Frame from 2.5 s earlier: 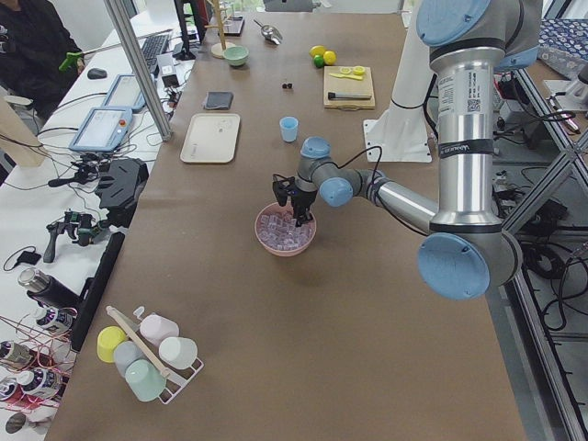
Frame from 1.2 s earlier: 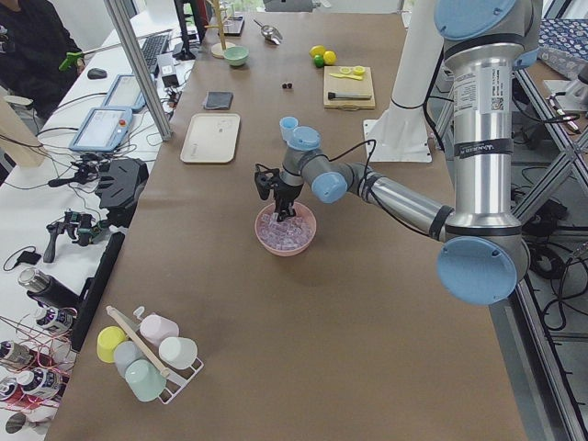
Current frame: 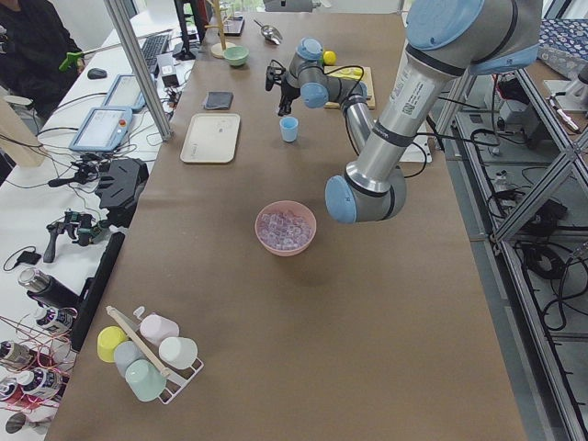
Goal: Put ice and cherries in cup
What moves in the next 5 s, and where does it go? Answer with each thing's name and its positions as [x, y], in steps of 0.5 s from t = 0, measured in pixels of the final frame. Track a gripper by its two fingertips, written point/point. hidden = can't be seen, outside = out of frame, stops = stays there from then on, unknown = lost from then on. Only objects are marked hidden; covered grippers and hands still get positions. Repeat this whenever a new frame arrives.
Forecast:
clear ice cube: [281, 115] [286, 118] [290, 120] [293, 123] [290, 125] hidden hidden hidden hidden hidden hidden
robot's left gripper: [280, 117]/[280, 111] [285, 122]/[285, 117] [290, 125]/[290, 119] [293, 124]/[293, 118] [290, 125]/[291, 110] [273, 130]/[276, 114] [247, 125]/[255, 110] [239, 140]/[247, 123] [236, 149]/[245, 132] stops
robot's right gripper: [284, 8]/[285, 1] [284, 9]/[285, 2] [284, 10]/[285, 3] [285, 10]/[286, 3] [285, 11]/[287, 4] [280, 18]/[281, 10] [278, 36]/[278, 28] [280, 53]/[281, 45] [283, 72]/[284, 63] [284, 82]/[284, 72] [285, 85]/[286, 76]

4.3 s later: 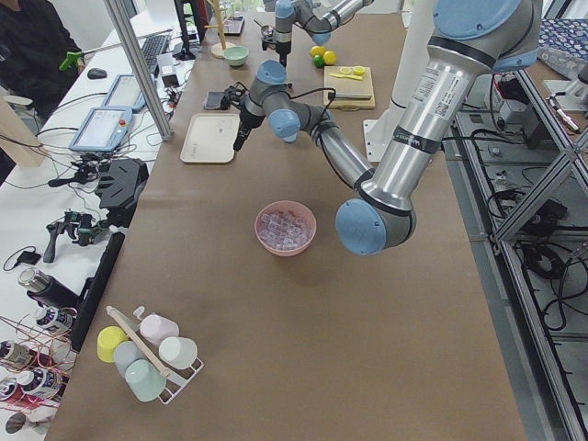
pair of dark cherries: [288, 85] [288, 85] [288, 85] [284, 87] [280, 88] [278, 93] [282, 104] [286, 116] [288, 124] hidden hidden
robot's left gripper: [236, 150]/[245, 133] [236, 150]/[245, 133] [236, 150]/[245, 133] [237, 149]/[246, 132] [230, 157]/[239, 139] [224, 190]/[235, 173] [224, 211]/[234, 192] [223, 214]/[233, 195] [222, 214]/[232, 195] [222, 226]/[234, 205] [222, 260]/[235, 235]
robot's right gripper: [283, 80]/[284, 70] [285, 84]/[285, 75] [285, 84]/[285, 80] [282, 80]/[282, 80] [273, 78]/[273, 78] [274, 91]/[274, 91] [279, 108]/[279, 107] [283, 113]/[283, 113] [287, 117]/[286, 113] [280, 91]/[279, 82] [276, 47]/[275, 39]

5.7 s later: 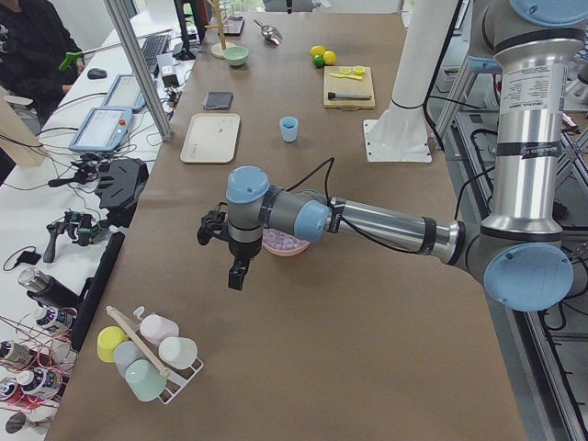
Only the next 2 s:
robot's left gripper: [238, 288]/[249, 261] [246, 299]/[256, 270] [253, 306]/[260, 275] stops

